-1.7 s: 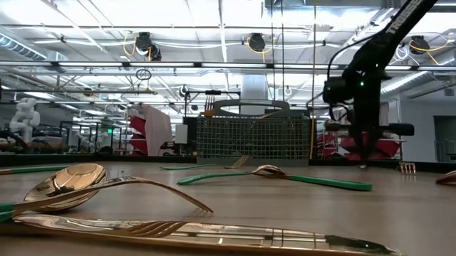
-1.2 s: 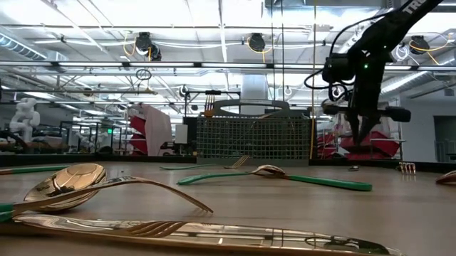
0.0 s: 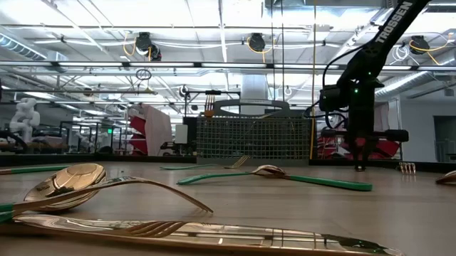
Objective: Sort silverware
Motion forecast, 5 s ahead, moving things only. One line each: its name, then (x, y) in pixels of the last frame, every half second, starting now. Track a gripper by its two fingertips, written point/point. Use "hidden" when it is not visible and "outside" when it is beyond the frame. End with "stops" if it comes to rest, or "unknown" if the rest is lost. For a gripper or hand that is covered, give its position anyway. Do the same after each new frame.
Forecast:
gold knife with green handle: (360, 168) (363, 163) (361, 145) (320, 92) (291, 85) (280, 102) (280, 117) (282, 125) stops
gold fork with green handle: (405, 168) (405, 168) (405, 168) (405, 168) (405, 168) (405, 168) (405, 168) (405, 168) (405, 168) (383, 166) (328, 166)
robot's right gripper: (361, 177)/(363, 177) (364, 167)/(364, 167) (352, 146)/(352, 146) (314, 78)/(314, 78) (290, 69)/(290, 69) (274, 89)/(275, 90) (271, 74)/(280, 78) (309, 89)/(319, 91) (370, 122)/(388, 124) (385, 163)/(407, 167) (403, 177)/(410, 179)

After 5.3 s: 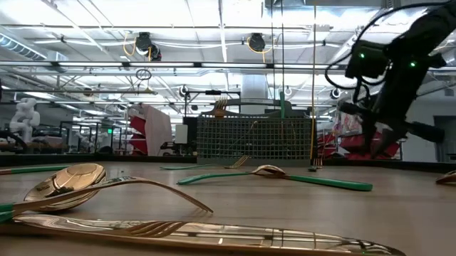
gold fork with green handle: (316, 166) (316, 166) (316, 166) (314, 158) (258, 95) (219, 69) (212, 100) (210, 127) (207, 137) stops
robot's left gripper: outside (199, 12)/(204, 6) (196, 11)/(200, 5) (193, 13)/(198, 8) (191, 9)/(196, 3) outside outside outside outside (168, 10)/(172, 4) (209, 77)/(214, 70)
robot's right gripper: (360, 157)/(367, 159) (316, 140)/(331, 148) (305, 165)/(319, 171) (305, 161)/(305, 161) (255, 57)/(255, 57) (221, 55)/(221, 55) (210, 78)/(210, 78) (206, 88)/(206, 88) (201, 82)/(206, 80) (262, 16)/(265, 21) (328, 19)/(328, 24)

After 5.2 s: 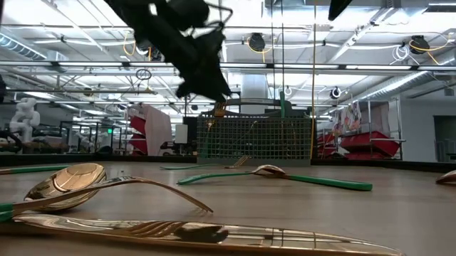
gold fork with green handle: (206, 165) (210, 158) (214, 152) (217, 148) (217, 158) (216, 167) (216, 167) (226, 149) (228, 151) (229, 167) (229, 167)
robot's left gripper: (224, 100)/(230, 93) (230, 142)/(237, 139) (240, 147)/(246, 144) (243, 165)/(249, 163) (247, 157)/(247, 157) (245, 130)/(246, 129) (245, 146)/(250, 141) (253, 169)/(258, 164) (264, 163)/(264, 163) (271, 128)/(271, 128) (265, 137)/(268, 130)
robot's right gripper: (332, 13)/(331, 19) outside/(342, 5) outside/(343, 2) outside outside outside outside outside outside outside outside

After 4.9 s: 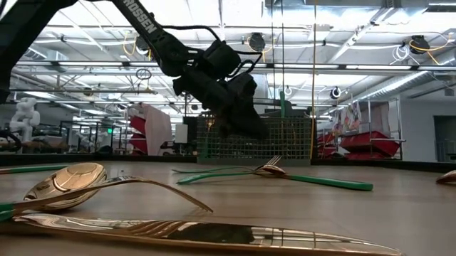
gold fork with green handle: (229, 167) (229, 167) (231, 165) (244, 131) (247, 84) (218, 77) (207, 67) (204, 78) (209, 113) (212, 124) (208, 129)
robot's left gripper: (265, 136)/(268, 131) (268, 151)/(274, 142) (280, 170)/(283, 159) (284, 161)/(284, 161) (267, 34)/(267, 34) (214, 41)/(214, 41) (200, 35)/(200, 35) (206, 49)/(206, 49) (214, 77)/(214, 77) (215, 91)/(216, 92) (212, 77)/(213, 78)

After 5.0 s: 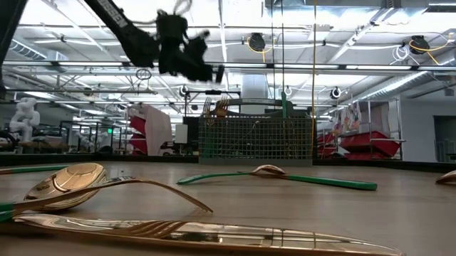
gold spoon with green handle: (451, 178) (451, 178) (451, 178) (440, 171) (382, 139) (325, 107) (276, 77) (246, 79) (237, 112) (239, 125) (239, 138)
robot's left gripper: (212, 77)/(213, 78) outside outside outside outside outside outside (164, 0)/outside (163, 3)/(165, 2) (163, 7)/(164, 6) (163, 11)/(165, 10)
robot's right gripper: outside (361, 31)/(377, 42) outside outside outside (321, 115)/(321, 115) (253, 64)/(253, 64) (245, 64)/(245, 64) (229, 89)/(229, 89) (226, 96)/(235, 97) (256, 44)/(261, 52)

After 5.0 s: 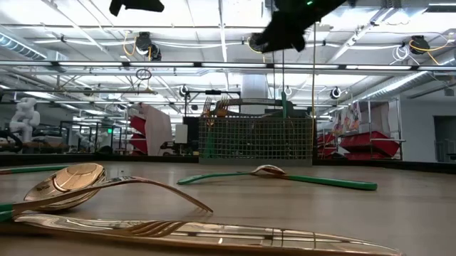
gold spoon with green handle: (233, 174) (233, 174) (233, 174) (238, 145) (245, 109) (252, 73) (255, 79) (254, 100) (251, 119) (244, 133) (243, 136)
robot's left gripper: (163, 11)/(165, 10) (163, 13)/(164, 12) (159, 21)/(160, 19) (159, 21)/(160, 19) (159, 22)/(160, 20) (159, 22)/(160, 21) (159, 22)/(160, 21) (156, 26)/(157, 24) (156, 27)/(157, 25) (155, 28)/(156, 27) (100, 81)/(102, 80)
robot's right gripper: (256, 44)/(261, 52) (257, 61)/(249, 71) (266, 127)/(249, 127) (264, 176)/(249, 170) (255, 152)/(255, 151) (260, 70)/(260, 70) (273, 69)/(273, 69) (264, 95)/(264, 95) (265, 105)/(261, 104) (264, 78)/(257, 71) (288, 14)/(291, 10)

